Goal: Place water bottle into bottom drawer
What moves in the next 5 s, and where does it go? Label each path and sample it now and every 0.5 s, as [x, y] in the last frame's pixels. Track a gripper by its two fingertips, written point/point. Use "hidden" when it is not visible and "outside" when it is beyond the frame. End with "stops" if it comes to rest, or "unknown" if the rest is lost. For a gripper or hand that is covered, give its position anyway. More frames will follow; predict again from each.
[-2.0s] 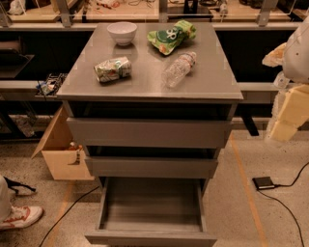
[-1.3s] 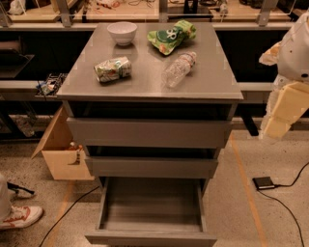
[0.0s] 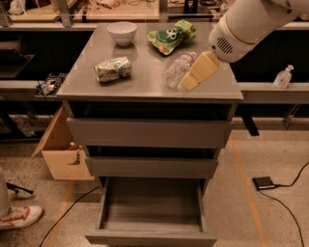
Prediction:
clear plastic water bottle: [179, 69] [179, 69] [179, 69] [179, 69] [179, 69] [179, 69] [179, 69] [177, 68] [172, 65] stops
robot gripper with yellow fingers: [181, 89]/[213, 40] [177, 86]/[209, 40] [164, 79]/[195, 41] [152, 78]/[194, 50] [140, 77]/[193, 59] [133, 76]/[191, 65] [132, 75]/[191, 65] [138, 77]/[189, 70] [152, 81]/[182, 76] [163, 77]/[175, 77] [167, 69]/[172, 73]

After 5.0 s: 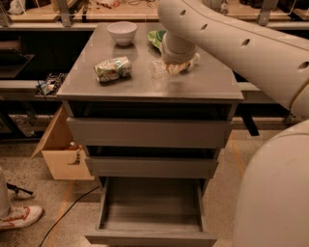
clear plastic water bottle: [173, 65] [172, 63] [172, 63] [172, 62] [171, 62] [171, 63] [171, 63] [171, 62] [172, 61] [173, 59] [172, 54]
robot gripper with yellow fingers: [167, 69]/[172, 73] [166, 60]/[178, 63] [161, 56]/[186, 52] [148, 54]/[202, 47] [145, 52]/[205, 47] [147, 50]/[202, 54] [148, 49]/[198, 61] [152, 53]/[191, 66] [156, 55]/[186, 66] [161, 56]/[182, 67] [161, 53]/[180, 61]

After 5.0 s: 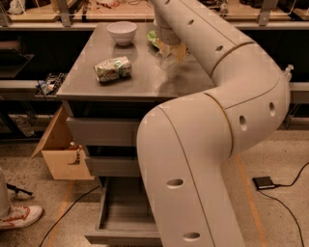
clear plastic water bottle: [172, 54] [172, 53] [172, 56] [171, 59] [169, 74] [167, 88] [167, 93] [162, 107] [157, 121] [152, 135] [146, 148]
robot gripper with yellow fingers: [161, 53]/[180, 61] [161, 52]/[179, 62] [159, 55]/[179, 65] [158, 58]/[179, 67] [156, 74]/[179, 80] [153, 90]/[179, 93] [153, 96]/[178, 98] [149, 114]/[173, 113] [145, 132]/[168, 127] [141, 147]/[164, 139] [138, 162]/[159, 151]

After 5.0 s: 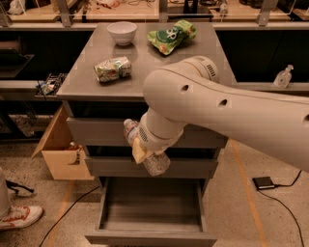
clear plastic water bottle: [146, 148] [142, 155] [134, 172] [132, 179] [132, 184] [133, 192] [134, 199] stops
robot gripper with yellow fingers: [138, 162]/[159, 151] [135, 169]/[154, 158] [131, 187]/[144, 175] [130, 194]/[142, 181] [131, 198]/[142, 185] [134, 205]/[144, 193] [136, 212]/[146, 201] stops

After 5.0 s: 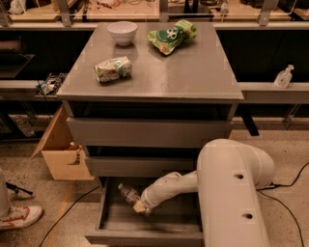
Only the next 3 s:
clear plastic water bottle: [135, 199] [134, 200] [132, 202] [131, 204] [131, 206] [131, 207] [133, 210]
robot gripper with yellow fingers: [136, 210]/[144, 199] [134, 211]/[143, 200] [132, 212]/[141, 201] [130, 213]/[139, 202] [129, 214]/[139, 203] [127, 216]/[138, 201] [124, 220]/[140, 197]

